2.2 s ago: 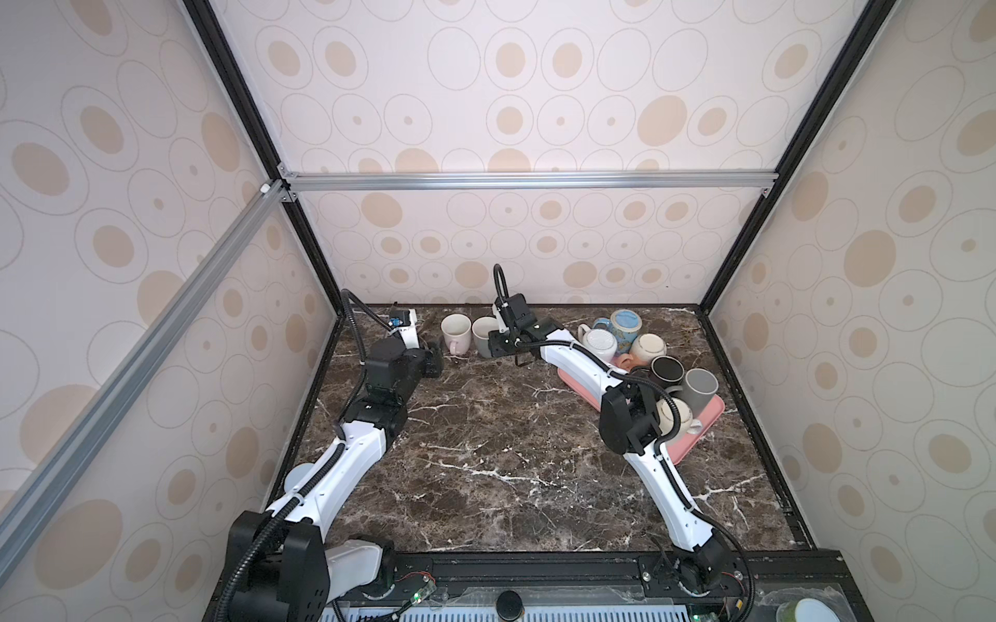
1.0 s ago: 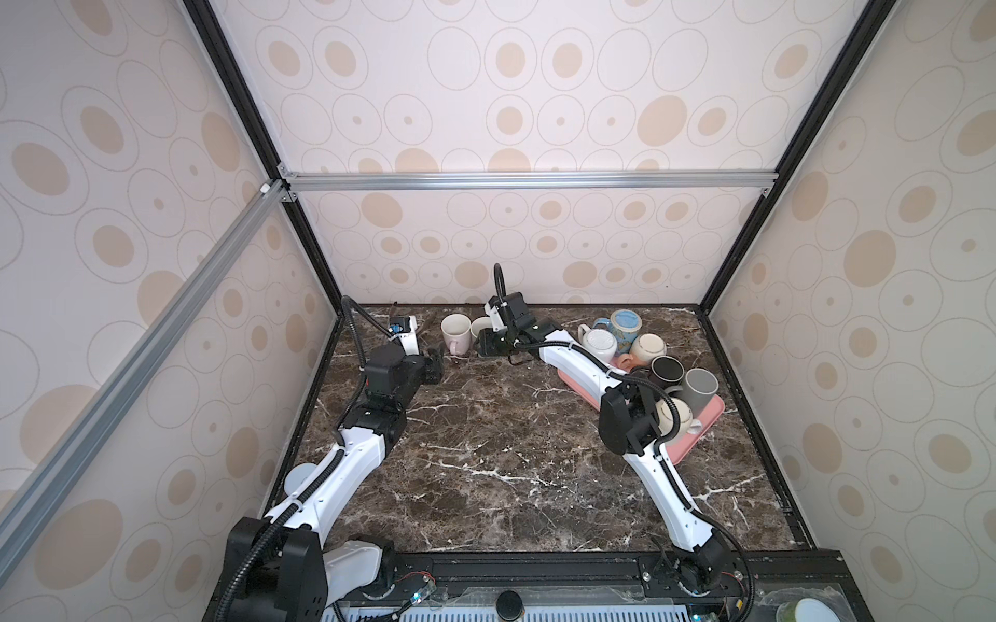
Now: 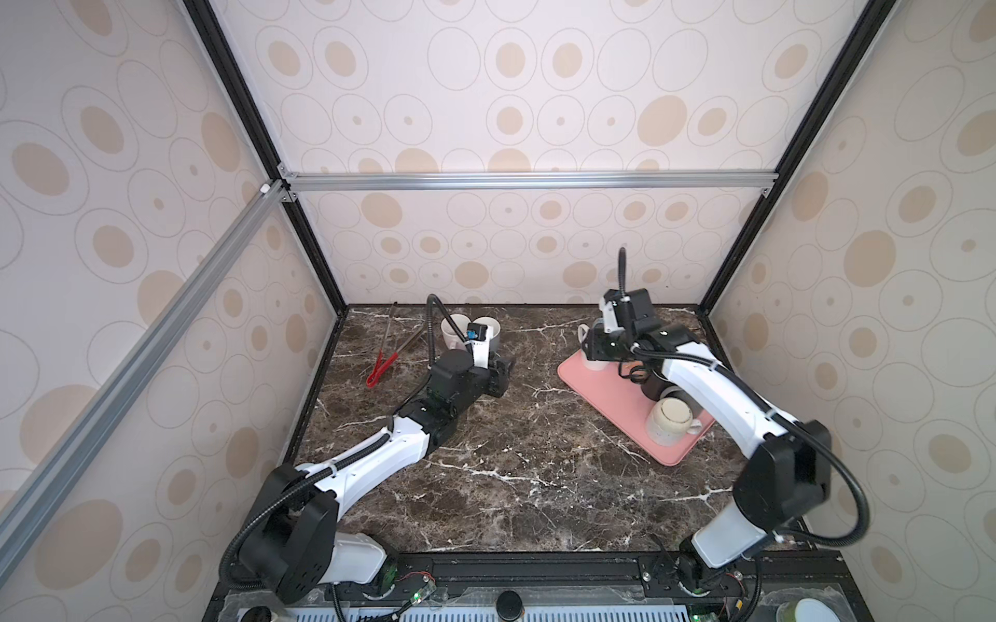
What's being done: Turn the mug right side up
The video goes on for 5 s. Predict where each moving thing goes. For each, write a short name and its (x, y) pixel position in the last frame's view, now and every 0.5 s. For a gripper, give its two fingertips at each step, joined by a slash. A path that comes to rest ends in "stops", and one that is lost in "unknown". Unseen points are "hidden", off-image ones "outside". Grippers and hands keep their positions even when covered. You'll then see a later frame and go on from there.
cream mug: (671, 421) (659, 418) (647, 414) (632, 407) (636, 405) (637, 404) (638, 407) (638, 399) stops
robot's left gripper: (497, 354)/(515, 358) (567, 371)/(584, 378) (610, 386)/(626, 396) (609, 390)/(624, 399) (612, 412)/(622, 417) (626, 421)/(633, 425) (628, 417)/(635, 419) (619, 395)/(625, 396) (604, 383)/(612, 384) (597, 392)/(612, 400) (611, 400)/(627, 411)
robot's right gripper: (582, 345)/(599, 345) (682, 394)/(703, 405) (669, 411)/(684, 422) (635, 405)/(649, 415) (660, 391)/(671, 398) (662, 402)/(665, 403) (661, 414)/(663, 415) (645, 417)/(647, 418) (626, 414)/(628, 415) (630, 398)/(638, 402) (641, 407)/(650, 413)

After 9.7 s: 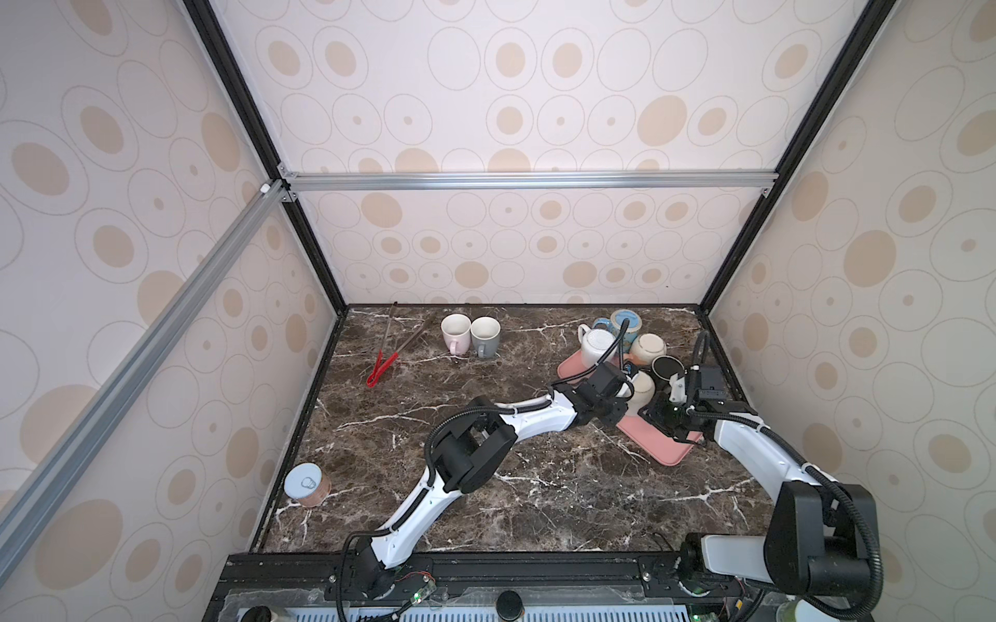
cream mug: (638, 393) (623, 392) (612, 388) (610, 375) (612, 354) (605, 331) (598, 306) (590, 295) (579, 296) (569, 297) (562, 301)
robot's left gripper: (620, 402)/(623, 405) (609, 407)/(613, 410) (597, 401)/(601, 402) (598, 388)/(601, 388) (599, 376)/(601, 375) (591, 337)/(594, 337) (585, 330)/(587, 330) (582, 322)/(583, 322) (576, 317)/(577, 317) (567, 322)/(569, 322) (548, 325)/(551, 325)
robot's right gripper: (640, 412)/(649, 419) (645, 400)/(653, 406) (640, 398)/(648, 405) (633, 398)/(640, 405) (624, 381)/(628, 388) (612, 355)/(616, 360) (592, 340)/(595, 344) (586, 329)/(586, 330) (579, 322)/(579, 322) (573, 326)/(573, 327) (567, 328)/(567, 328)

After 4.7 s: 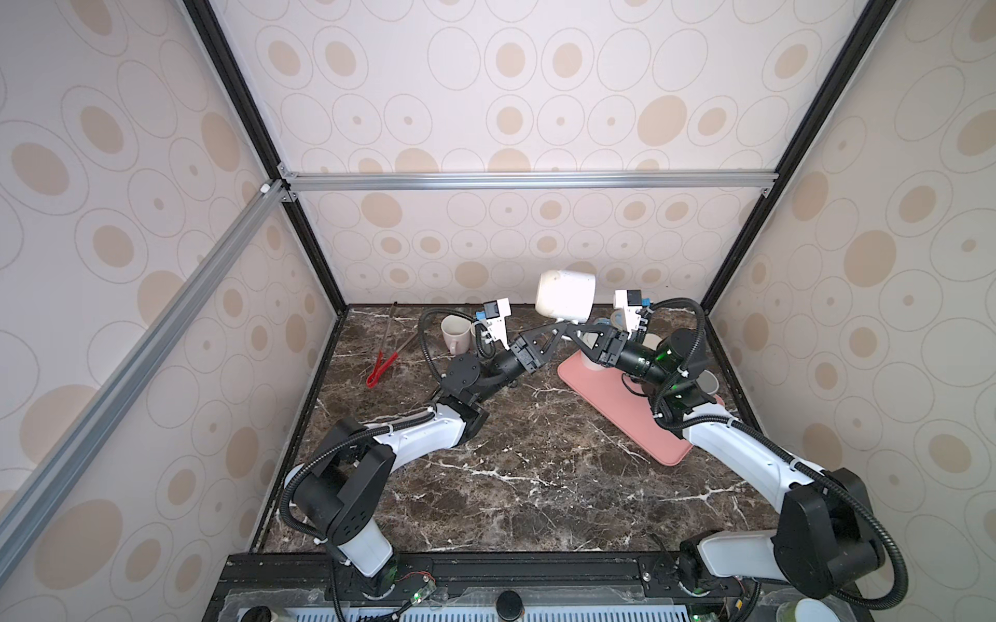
cream mug: (565, 297) (560, 304) (556, 311) (544, 327) (532, 344) (523, 341) stops
robot's left gripper: (560, 325)/(562, 325) (537, 328)/(540, 328) (505, 330)/(511, 329) (470, 329)/(481, 328) (457, 335)/(469, 333) (449, 339)/(461, 337) (443, 341)/(456, 340) (441, 342)/(454, 340) (444, 351)/(456, 349) (487, 365)/(499, 364) (533, 371)/(545, 372)
robot's right gripper: (568, 329)/(567, 330) (565, 327)/(565, 328) (556, 336)/(558, 338) (544, 353)/(547, 355) (532, 360)/(536, 362) (527, 357)/(531, 357) (527, 355)/(532, 354) (512, 348)/(524, 347) (518, 334)/(531, 332) (617, 340)/(632, 342) (688, 359)/(709, 369)

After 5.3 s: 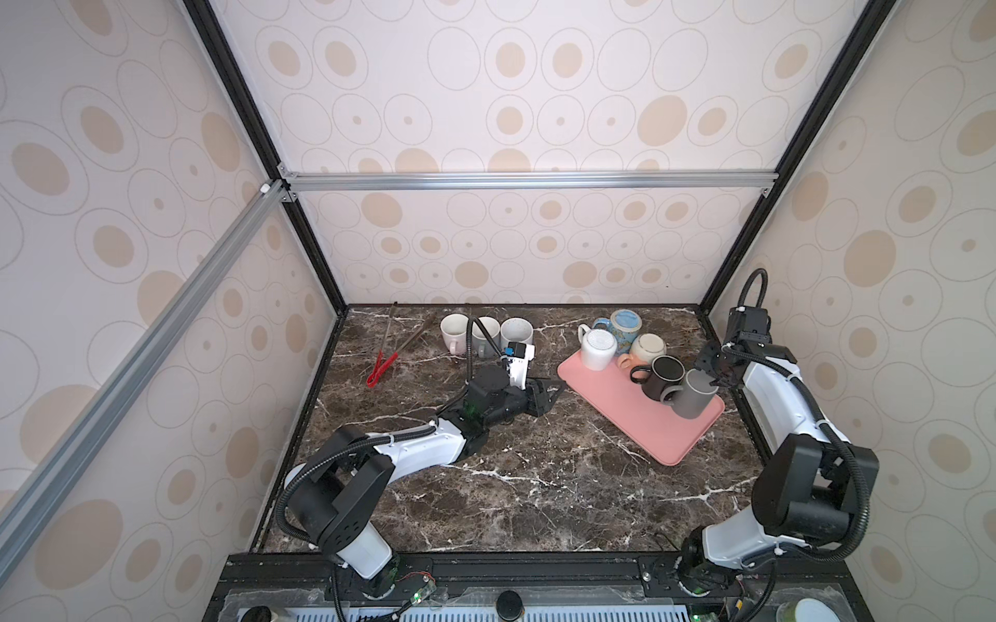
tall grey mug: (693, 393) (692, 394) (681, 408) (667, 419) (662, 419) (661, 417) (660, 414) (653, 410) (637, 397) (599, 362) (556, 323)
robot's left gripper: (554, 383)/(566, 384) (560, 386)/(572, 388) (566, 386)/(577, 388) (576, 394)/(589, 404) (627, 413)/(641, 431) (637, 412)/(652, 430) (642, 417)/(645, 419) (640, 414)/(643, 417) (622, 405)/(625, 407) (582, 374)/(585, 374) (554, 336)/(556, 337)
robot's right gripper: (702, 361)/(723, 373) (697, 361)/(714, 370) (684, 380)/(698, 389) (666, 386)/(680, 393) (665, 375)/(680, 383) (662, 383)/(677, 392) (663, 378)/(678, 387) (661, 373)/(674, 382) (662, 361)/(674, 371) (650, 358)/(661, 366) (609, 359)/(619, 366)

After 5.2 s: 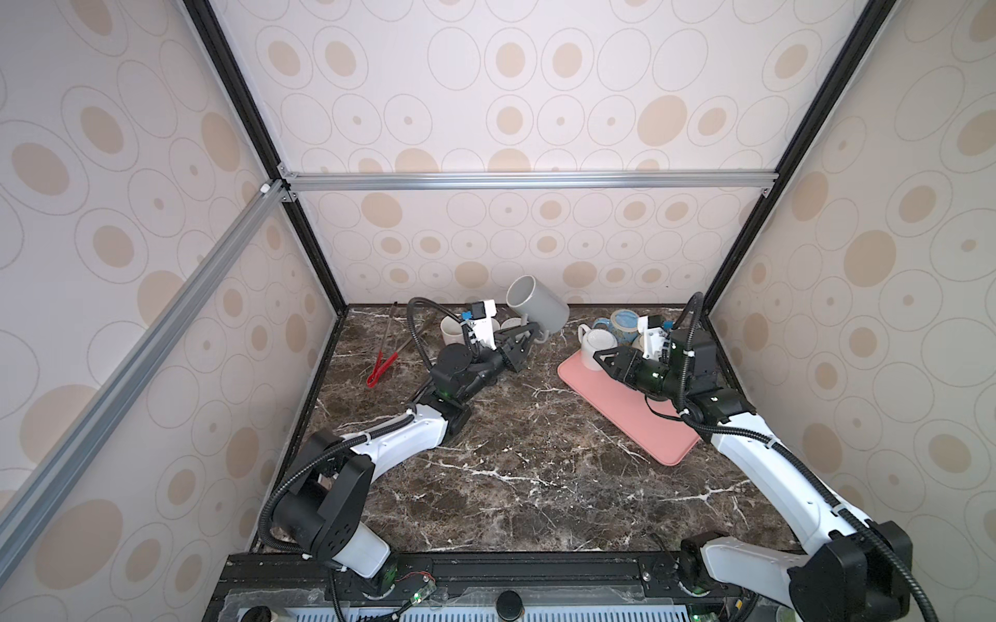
tall grey mug: (537, 306) (493, 309) (479, 322) (501, 339) (505, 339) (503, 340) (518, 336) (555, 343) (593, 355) (616, 371) (622, 384)
robot's left gripper: (535, 326)/(537, 326) (510, 317)/(511, 317) (510, 320)/(510, 320) (524, 340)/(525, 339) (536, 338)/(537, 337) (532, 338)/(533, 337) (543, 346)/(544, 346) (557, 387)/(559, 388) (617, 387)/(618, 388) (643, 398)/(644, 399) (626, 409)/(629, 414)
robot's right gripper: (595, 354)/(604, 360) (539, 343)/(544, 348) (525, 345)/(529, 349) (531, 375)/(541, 371) (520, 371)/(530, 366) (517, 372)/(527, 366) (528, 384)/(540, 379) (590, 372)/(603, 374) (641, 348)/(653, 356) (639, 352)/(651, 360) (619, 361)/(630, 367)

